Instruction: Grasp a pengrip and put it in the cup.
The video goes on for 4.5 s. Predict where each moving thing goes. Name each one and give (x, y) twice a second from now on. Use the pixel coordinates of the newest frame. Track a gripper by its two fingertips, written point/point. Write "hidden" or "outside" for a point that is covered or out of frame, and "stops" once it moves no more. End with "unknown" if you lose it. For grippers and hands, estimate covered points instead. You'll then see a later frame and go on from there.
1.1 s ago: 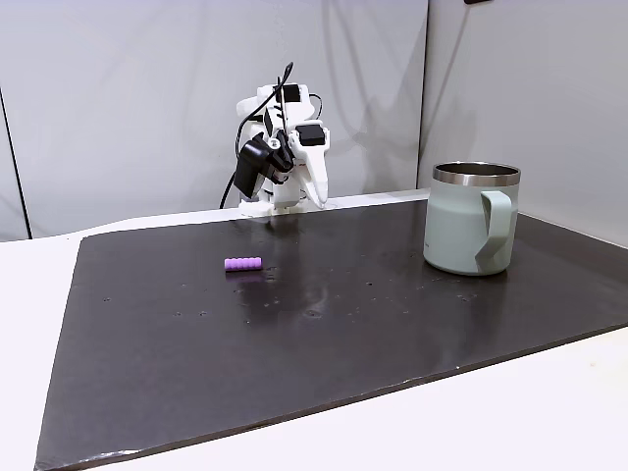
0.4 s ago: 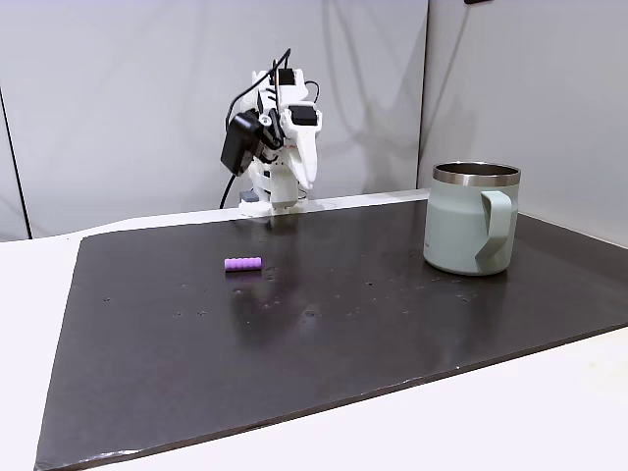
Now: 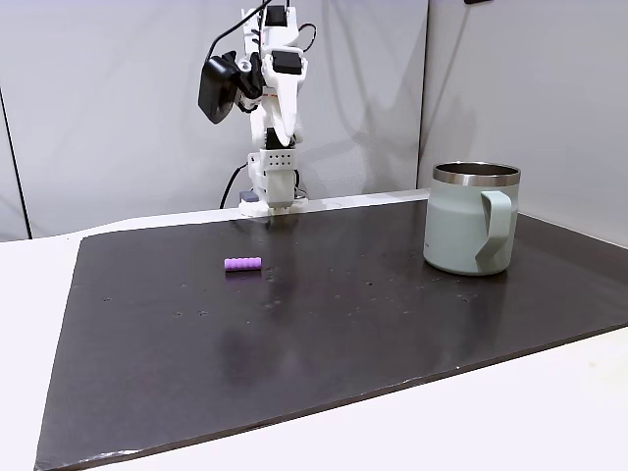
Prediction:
purple pen grip: (243, 264) (243, 264) (243, 264) (243, 264) (243, 262) (241, 258) (292, 150) (418, 103) (458, 123) hidden
white robot gripper: (289, 137)/(286, 145) (270, 153)/(266, 161) (238, 233)/(238, 222) (236, 270)/(236, 253) (233, 278)/(234, 263) (232, 266)/(233, 259) (284, 154)/(280, 153) (415, 106)/(402, 108) (458, 126)/(444, 129) (496, 108)/(455, 135)

